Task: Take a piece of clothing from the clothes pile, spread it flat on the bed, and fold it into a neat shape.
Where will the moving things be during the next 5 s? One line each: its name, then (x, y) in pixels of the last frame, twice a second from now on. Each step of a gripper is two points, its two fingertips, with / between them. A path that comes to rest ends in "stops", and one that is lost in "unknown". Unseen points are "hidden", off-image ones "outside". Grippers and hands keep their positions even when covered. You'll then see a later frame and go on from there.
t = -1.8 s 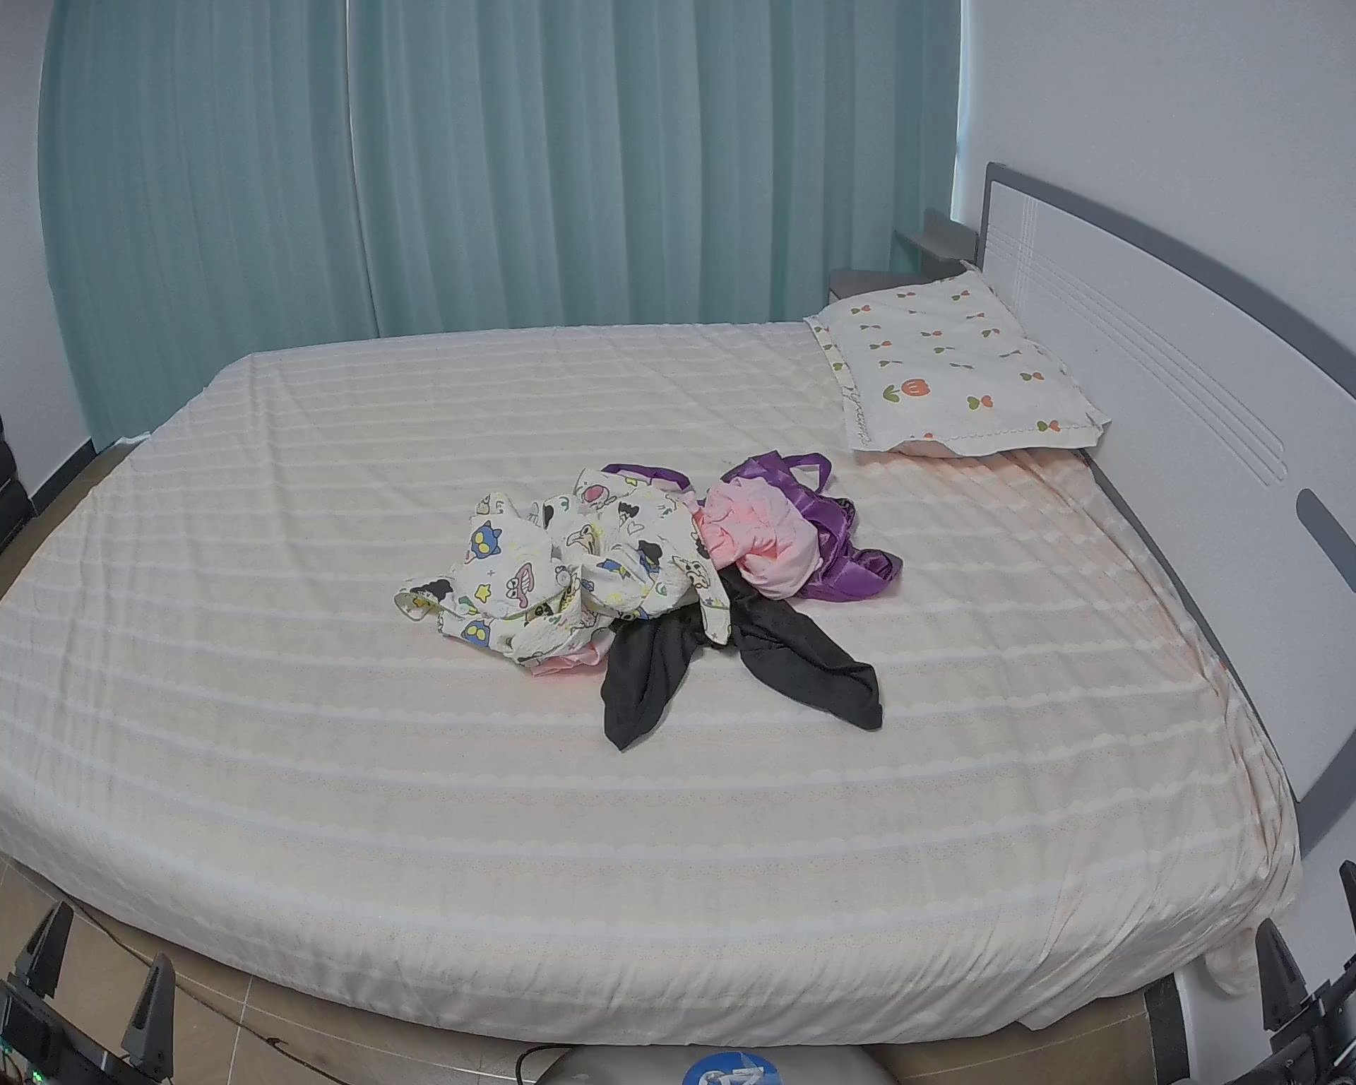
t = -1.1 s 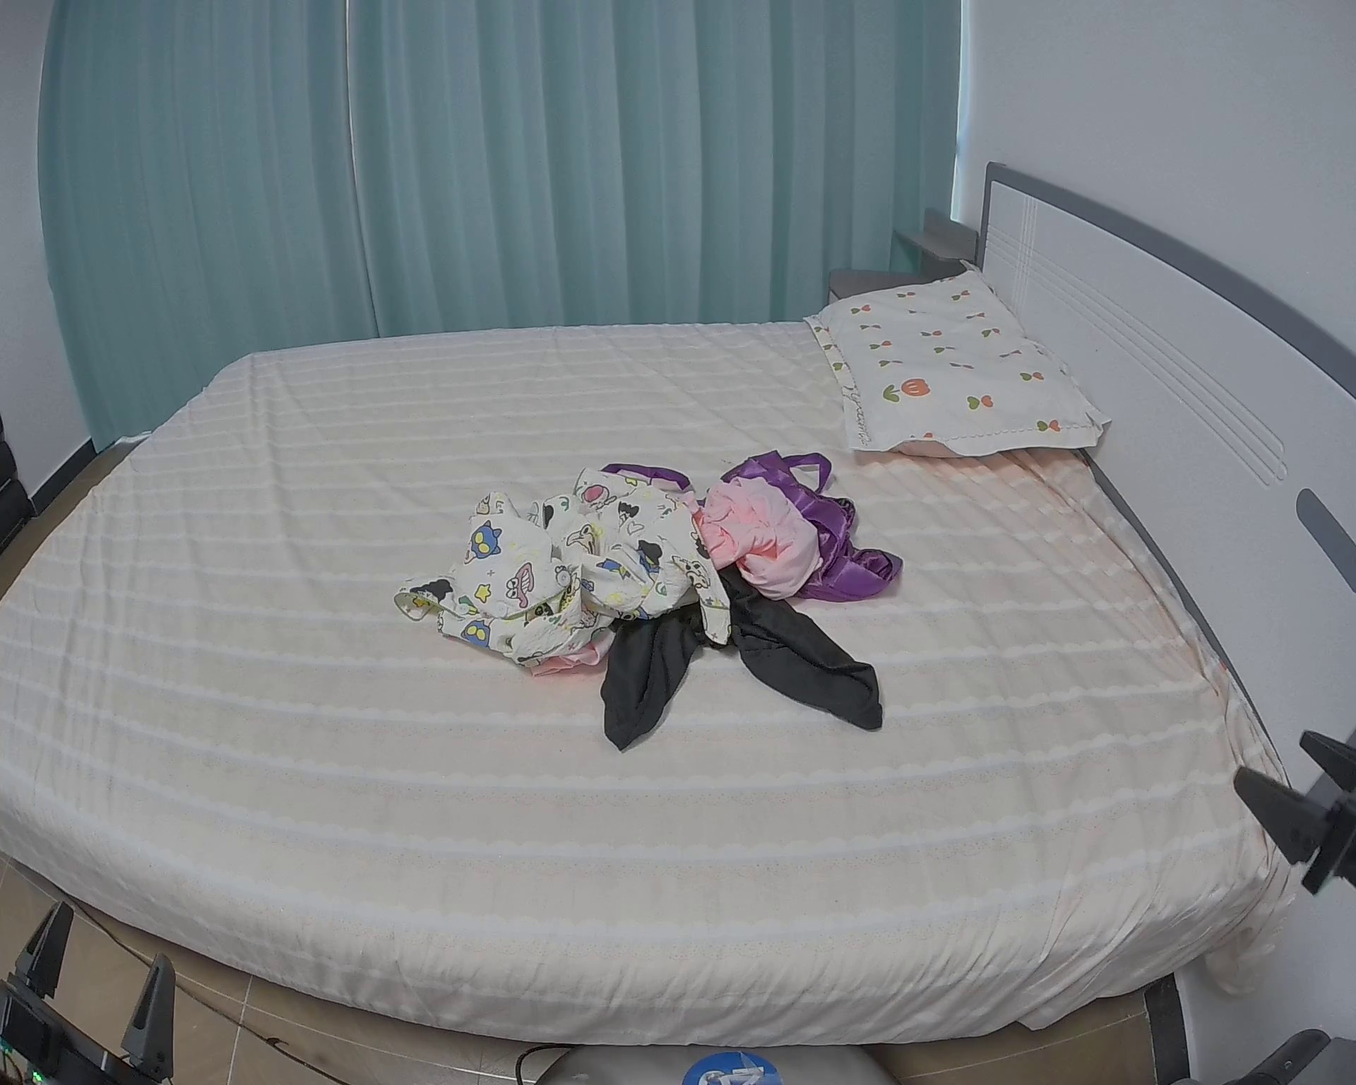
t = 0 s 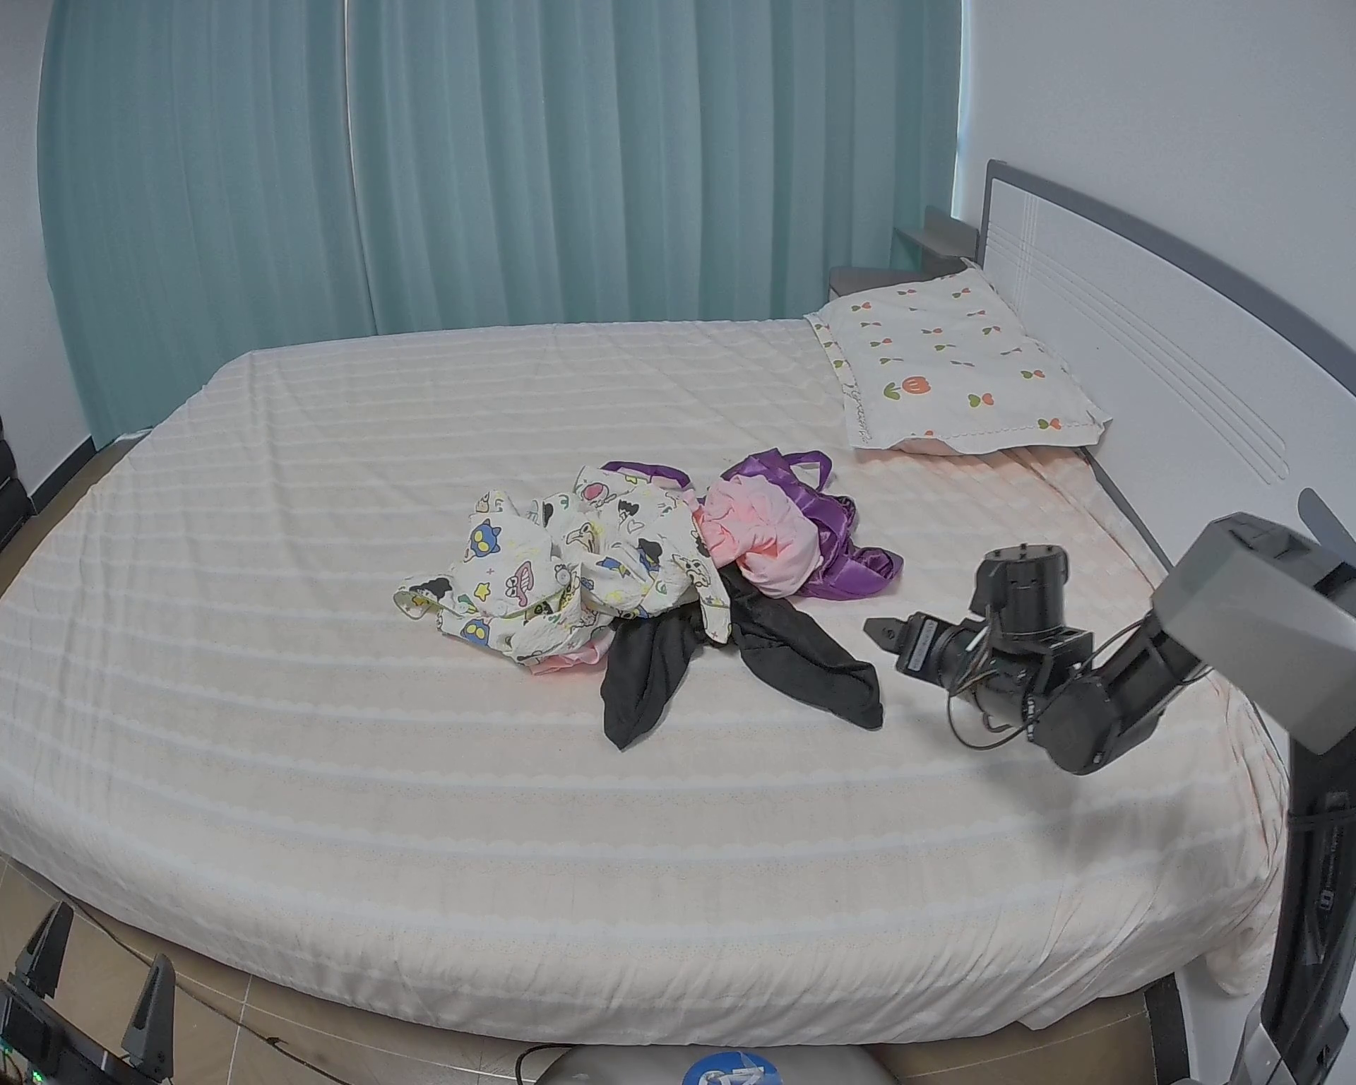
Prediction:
robot's left gripper: (68, 906)/(163, 958) (68, 906)/(163, 958) (67, 905)/(163, 958) (70, 903)/(171, 964) (36, 811)/(125, 874) (191, 755)/(282, 767) (407, 729)/(505, 693) (527, 713)/(616, 672) (574, 724)/(658, 688) (592, 722)/(674, 689) (624, 708)/(629, 705)
robot's right gripper: (865, 623)/(944, 652) (830, 659)/(904, 688) (848, 685)/(859, 691) (856, 702)/(860, 705) (854, 686)/(858, 690) stops

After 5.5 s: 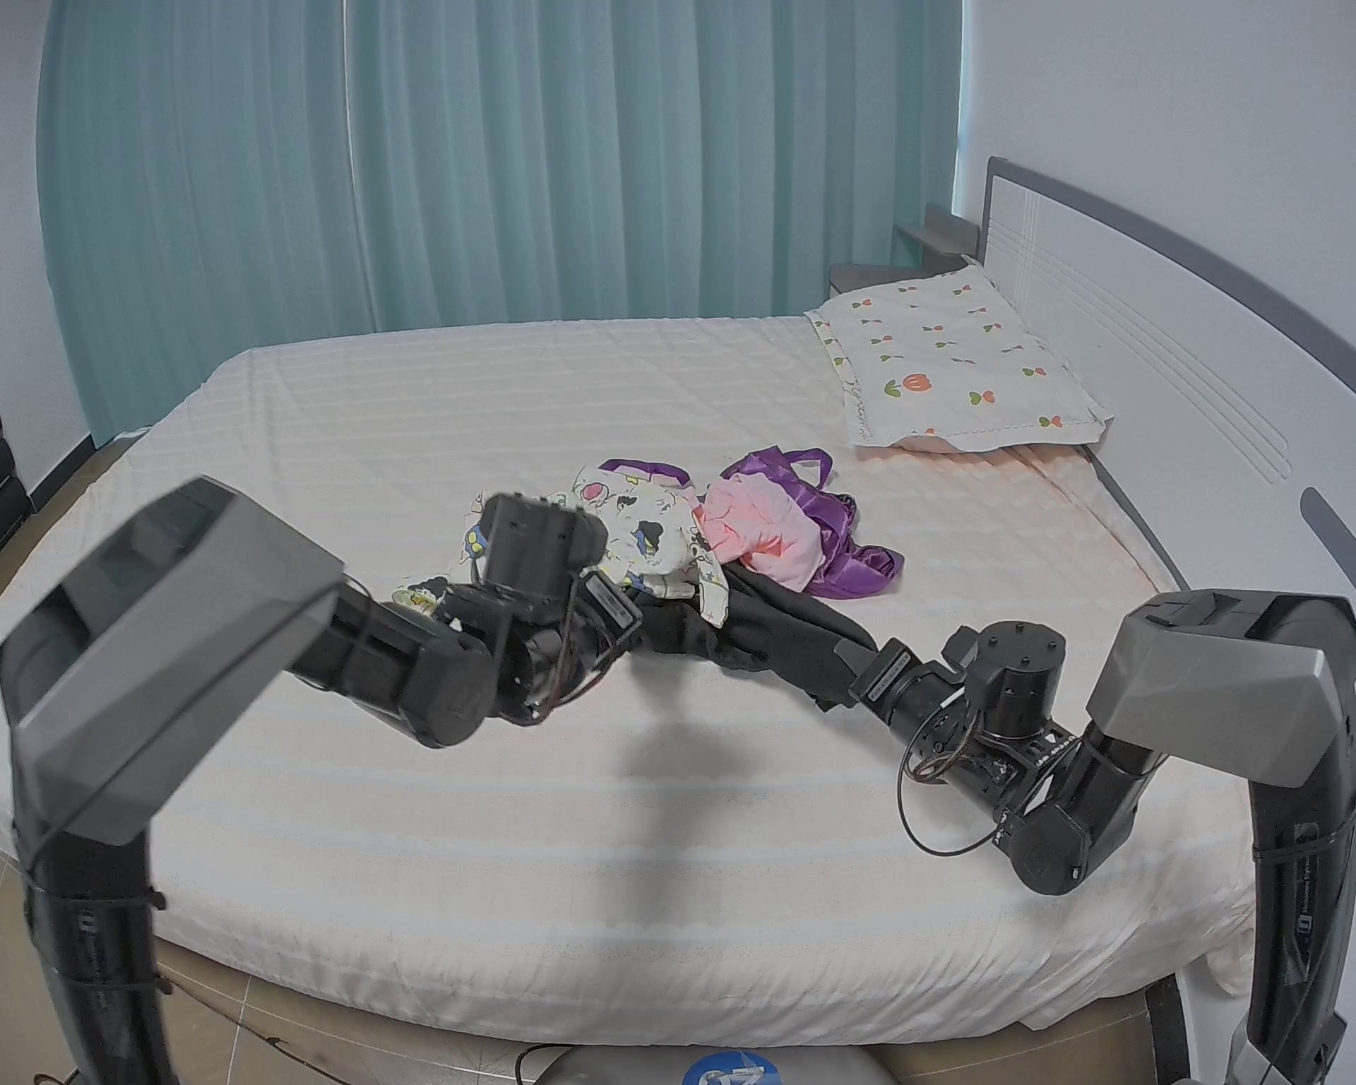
black T-shirt: (725, 631) (676, 659) (648, 707) (643, 718) (647, 705) (652, 696) (657, 688) (658, 689) (657, 697) (660, 706) (668, 717)
robot's left gripper: (598, 606)/(603, 601) (565, 473)/(570, 465) (512, 558)/(516, 551) (498, 607)/(501, 600) (490, 609)/(493, 602) (466, 586)/(469, 579) (445, 549)/(447, 541) stops
robot's right gripper: (844, 629)/(847, 632) (823, 439)/(825, 444) (788, 590)/(791, 593) (801, 607)/(804, 611) (789, 622)/(792, 625) (791, 618)/(794, 621) (789, 615)/(792, 618) stops

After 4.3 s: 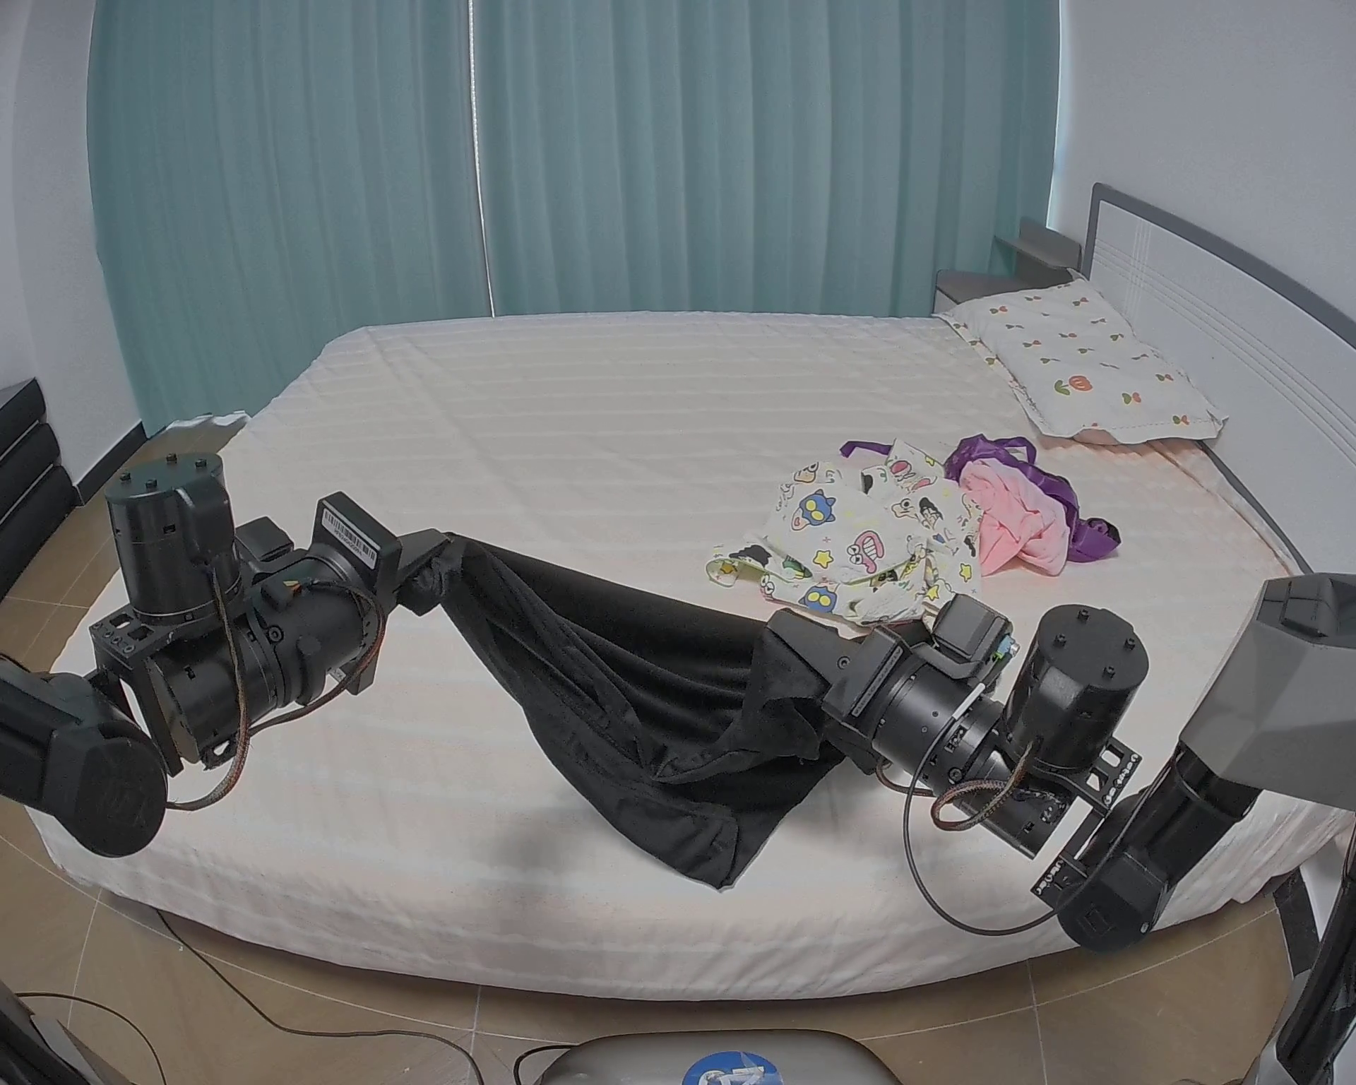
black T-shirt: (657, 701) (665, 713) (672, 724) (680, 735) (698, 688) (715, 641) (733, 593) (731, 674) (733, 759) (733, 807) (732, 811)
robot's left gripper: (443, 549)/(445, 541) (443, 549)/(445, 541) (443, 560)/(446, 553) (459, 585)/(462, 578) (417, 510)/(418, 501) (370, 389)/(372, 379) (433, 433)/(434, 424) (475, 488)/(477, 481) (494, 537)/(496, 531) (475, 590)/(510, 508) (449, 608)/(494, 530)
robot's right gripper: (783, 612)/(787, 615) (782, 609)/(786, 612) (778, 560)/(782, 563) (838, 580)/(841, 583) (952, 449)/(954, 453) (1045, 28)/(1046, 36) (967, 226)/(969, 231) (923, 352)/(926, 357) (901, 440)/(904, 444) (869, 479)/(919, 537) (890, 543)/(948, 596)

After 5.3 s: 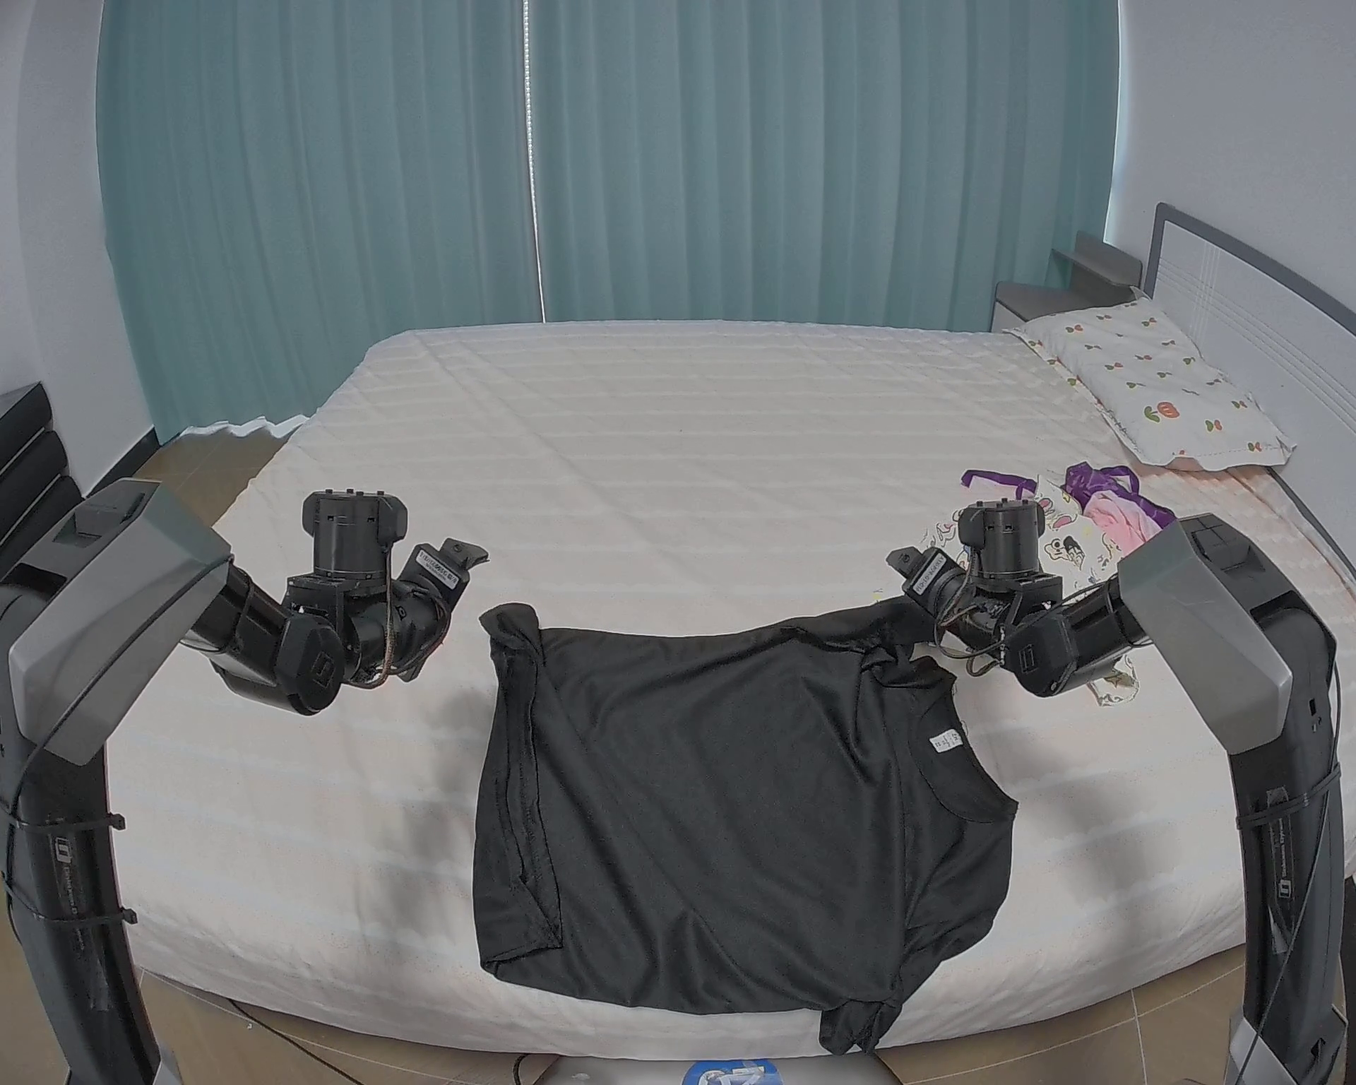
robot's left gripper: (438, 642)/(483, 561) (443, 705)/(472, 600) (459, 731)/(479, 622) (466, 767)/(486, 661) (453, 766)/(472, 662) (443, 773)/(465, 674) (469, 814)/(530, 741) (466, 879)/(565, 855) (393, 888)/(494, 881) (288, 903)/(386, 904) (331, 877)/(425, 860)
robot's right gripper: (906, 557)/(966, 610) (946, 626)/(1008, 680) (932, 676)/(990, 719) (934, 717)/(969, 741) (1004, 706)/(1008, 709) (1033, 681)/(1054, 701) (1018, 667)/(1070, 714) (1012, 669)/(1065, 715) stops

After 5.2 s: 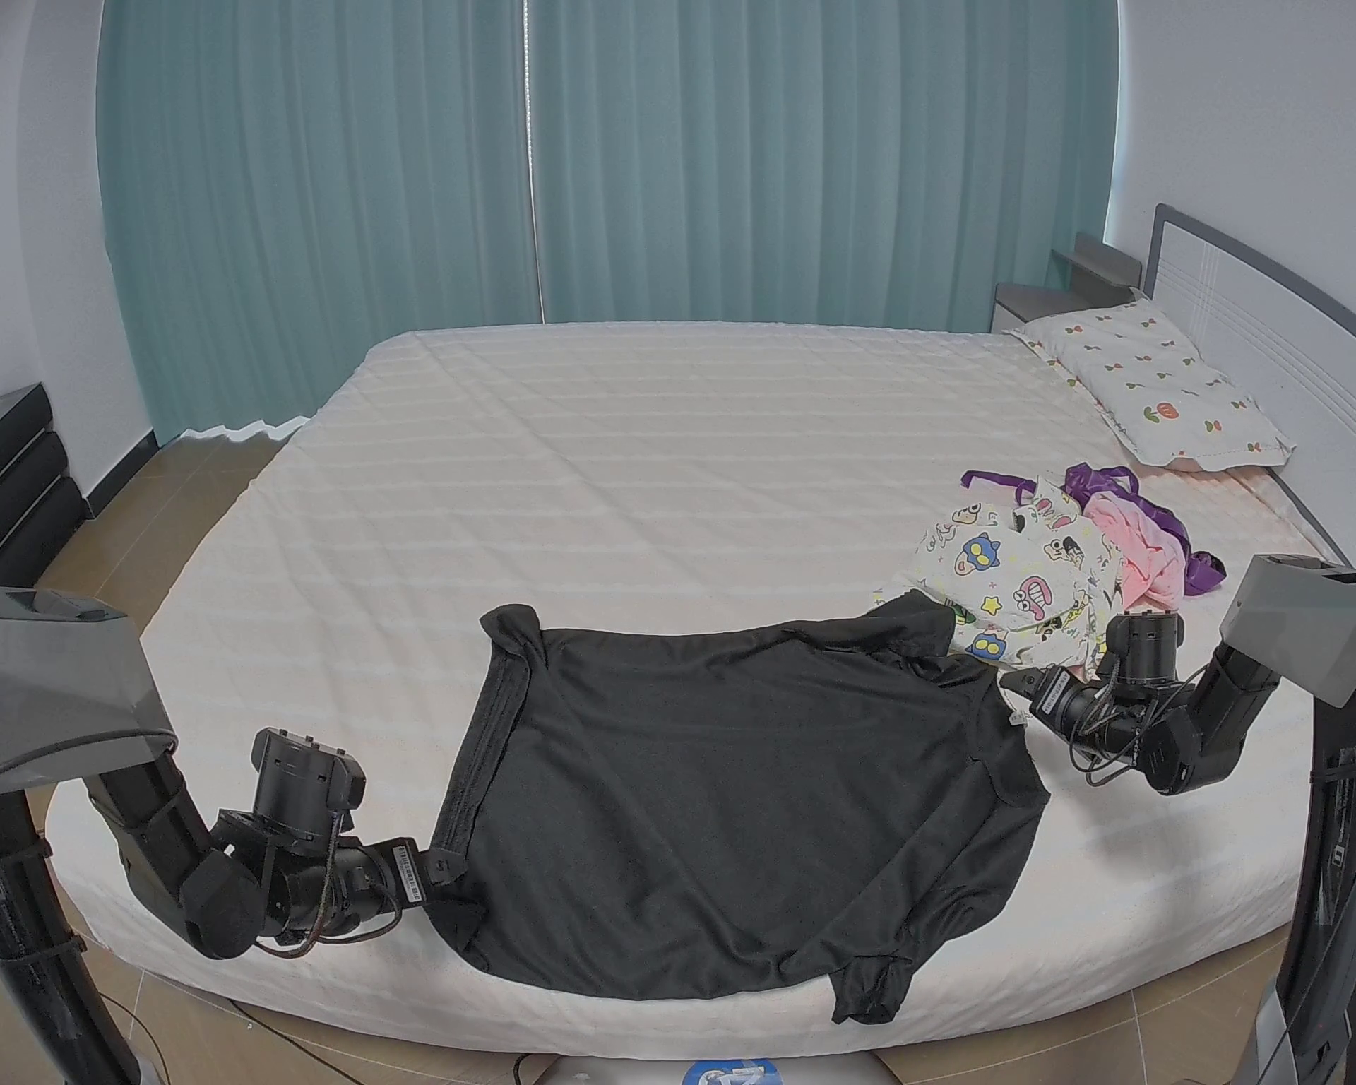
black T-shirt: (737, 805) (737, 805) (737, 805) (723, 805) (714, 807) (713, 811) (712, 818) (712, 839) (712, 843) (712, 841) (706, 829)
robot's left gripper: (379, 886)/(469, 865) (418, 899)/(504, 873) (430, 909)/(436, 907) (399, 945)/(405, 944) (357, 916)/(445, 893) (384, 777)/(462, 720) (401, 761)/(475, 698) (420, 697)/(489, 633) (429, 689)/(488, 628) (456, 654)/(460, 651) (408, 613)/(410, 610)

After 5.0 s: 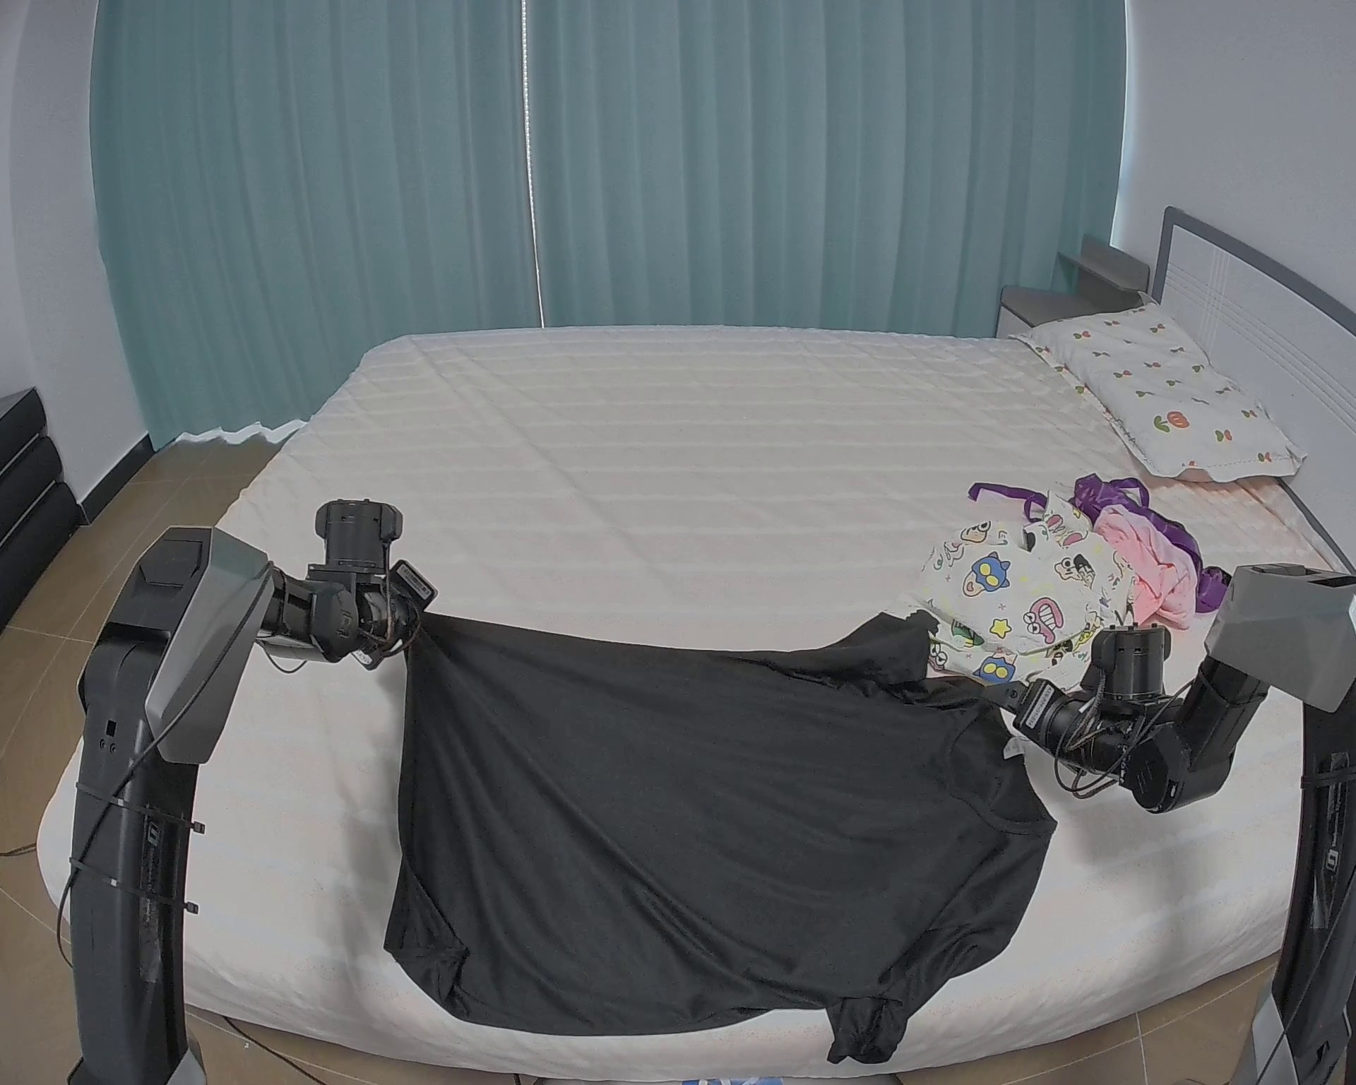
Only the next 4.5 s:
robot's left gripper: (408, 613)/(410, 610) (388, 641)/(431, 592) (382, 705)/(434, 638) (419, 766)/(466, 686) (440, 786)/(480, 695) (435, 785)/(473, 693) (433, 786)/(471, 694) (432, 789)/(470, 697) stops
robot's right gripper: (989, 688)/(1044, 731) (990, 680)/(1045, 724) (959, 643)/(1013, 692) (857, 611)/(921, 661) (825, 621)/(891, 668) (819, 519)/(868, 581) (838, 504)/(883, 566) (789, 569)/(844, 629) (788, 585)/(840, 640) (806, 574)/(809, 577)

